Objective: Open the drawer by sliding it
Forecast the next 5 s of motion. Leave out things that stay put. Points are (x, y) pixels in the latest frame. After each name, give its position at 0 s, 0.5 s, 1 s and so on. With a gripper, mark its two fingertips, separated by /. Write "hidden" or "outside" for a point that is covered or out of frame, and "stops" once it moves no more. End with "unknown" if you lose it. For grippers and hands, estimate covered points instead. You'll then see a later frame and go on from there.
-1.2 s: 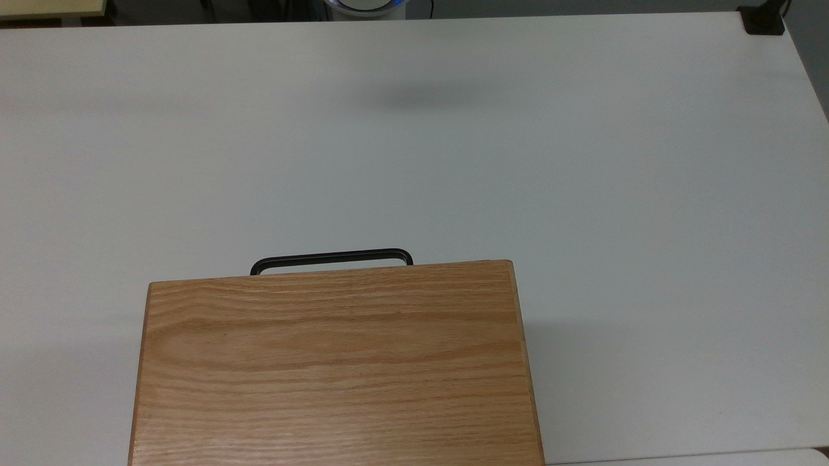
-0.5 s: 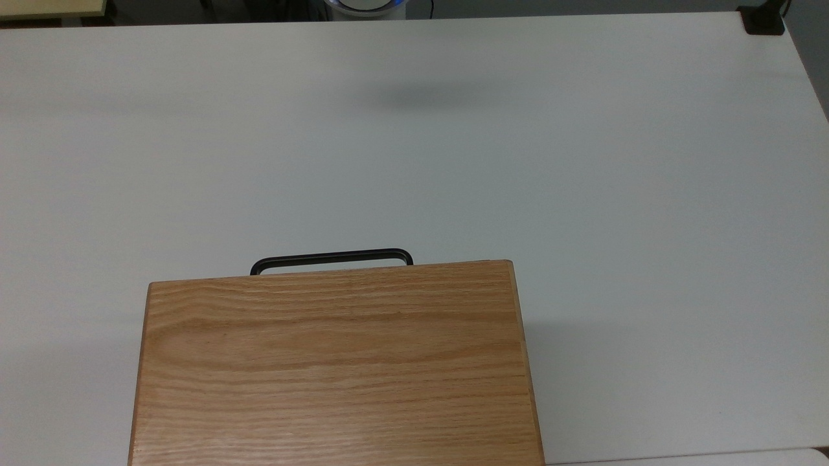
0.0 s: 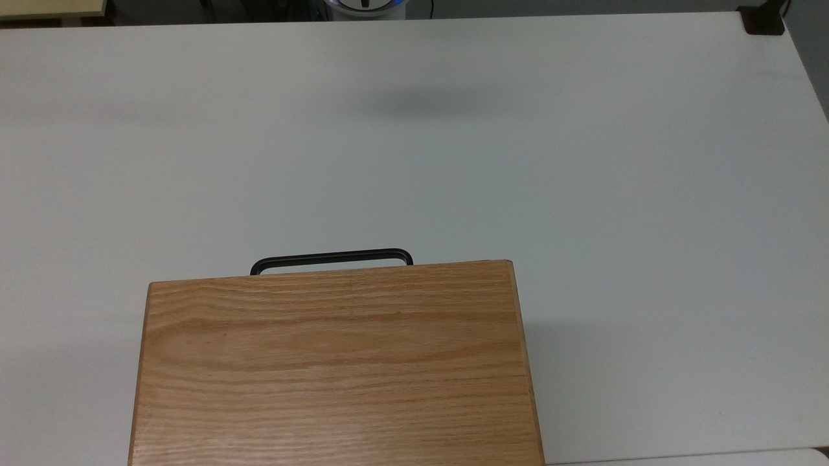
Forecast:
wooden drawer with black handle: (341, 379) (341, 379) (341, 379) (341, 379) (341, 379) (341, 381) (341, 380) (340, 365) (338, 306) (335, 221) (333, 182)
gripper: (292, 2)/(365, 3) (287, 53)/(359, 59) (290, 113)/(341, 137) (313, 190)/(318, 227) (339, 240)/(341, 268) (341, 255)/(342, 267) (343, 264)/(345, 273) (343, 263)/(345, 270) (343, 212)/(346, 218) (339, 116)/(344, 121) (343, 63)/(367, 76)

